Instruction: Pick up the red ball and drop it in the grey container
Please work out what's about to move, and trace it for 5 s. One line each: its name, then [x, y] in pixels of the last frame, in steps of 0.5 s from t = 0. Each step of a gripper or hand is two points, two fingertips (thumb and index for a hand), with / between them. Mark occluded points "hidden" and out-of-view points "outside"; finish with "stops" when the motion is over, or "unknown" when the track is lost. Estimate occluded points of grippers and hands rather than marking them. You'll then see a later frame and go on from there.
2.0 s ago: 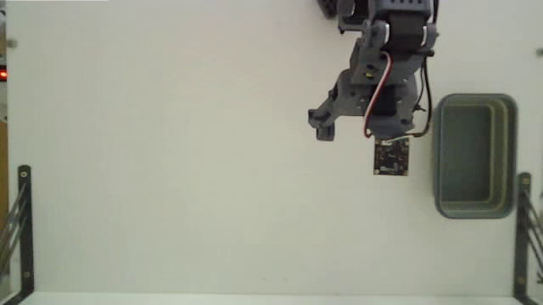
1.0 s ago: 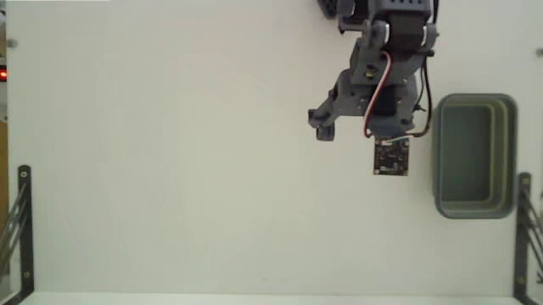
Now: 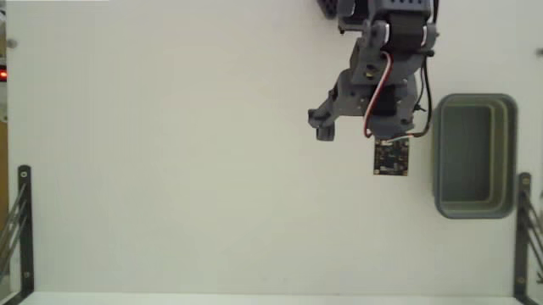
red ball: hidden hidden hidden [187, 49] [194, 75] [196, 79] stops
human hand: outside outside outside [204, 36]/[173, 72] [211, 60]/[183, 95] outside outside outside outside outside outside
gripper: [371, 131]/[369, 61] [371, 131]/[369, 61] [371, 131]/[369, 61] [371, 131]/[369, 61] [371, 131]/[369, 61] [371, 131]/[369, 61] [371, 131]/[369, 61] [368, 131]/[367, 61] [351, 129]/[359, 61] [335, 127]/[351, 60] [319, 122]/[343, 58]

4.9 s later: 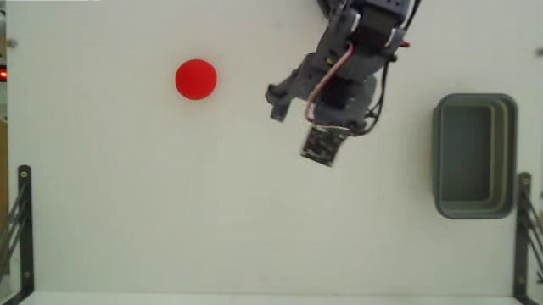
gripper: [322, 123]/[345, 59] [305, 116]/[336, 56] [290, 108]/[329, 53] [275, 98]/[321, 49] [262, 86]/[314, 43] [249, 72]/[308, 37] [240, 59]/[303, 31] [236, 54]/[301, 29] stops

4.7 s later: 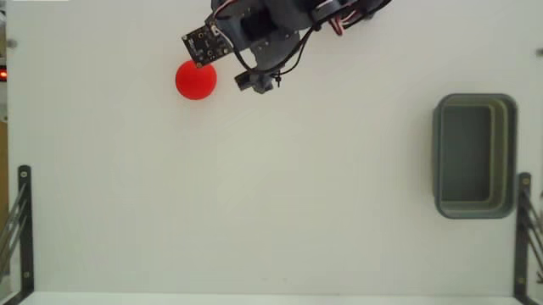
gripper: [236, 54]/[301, 29] [229, 58]/[294, 33] [210, 72]/[277, 45] [191, 85]/[257, 58] [187, 88]/[253, 60] [186, 89]/[251, 62] [188, 90]/[251, 64] stops

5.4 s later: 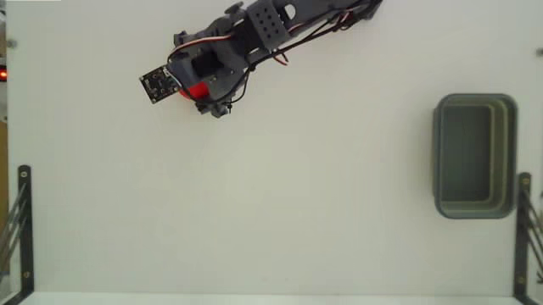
gripper: [192, 91]/[251, 66] [191, 91]/[248, 68] [191, 91]/[246, 69] [191, 92]/[243, 70] [191, 92]/[241, 71] [191, 92]/[238, 73] [190, 93]/[235, 74] [190, 93]/[232, 75] [190, 93]/[229, 77] [190, 93]/[227, 78] [189, 93]/[224, 79]

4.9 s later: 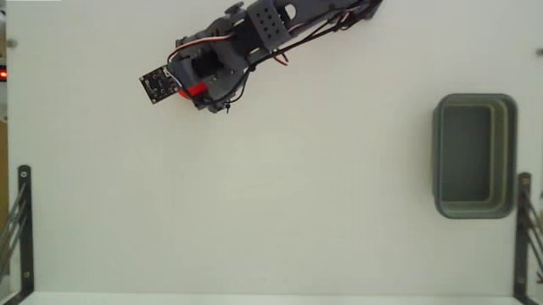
red ball: [196, 79] [196, 79] [196, 79] [196, 78] [192, 78] [185, 77] [179, 77] [176, 77] [176, 77] [182, 84] [188, 93]
gripper: [190, 93]/[225, 79] [189, 94]/[222, 80] [189, 94]/[220, 81] [190, 93]/[221, 80] [189, 92]/[222, 78] [182, 92]/[216, 77] [176, 91]/[212, 76] stops

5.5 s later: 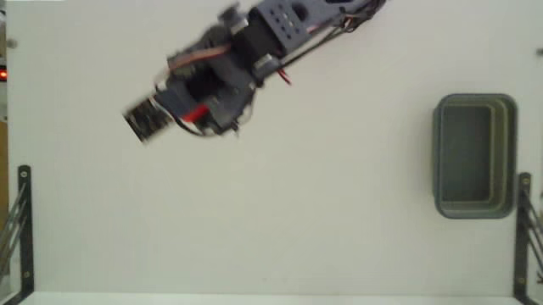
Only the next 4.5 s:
red ball: [194, 102] [249, 154] [326, 186] [408, 189] [462, 174] [480, 165] [481, 164] [473, 163] [466, 143] [463, 139]
gripper: [192, 116]/[226, 95] [247, 168]/[271, 136] [335, 202]/[341, 163] [425, 203]/[413, 164] [489, 179]/[466, 144] [509, 168]/[482, 135] [510, 168]/[482, 135] [513, 165]/[459, 101] stops

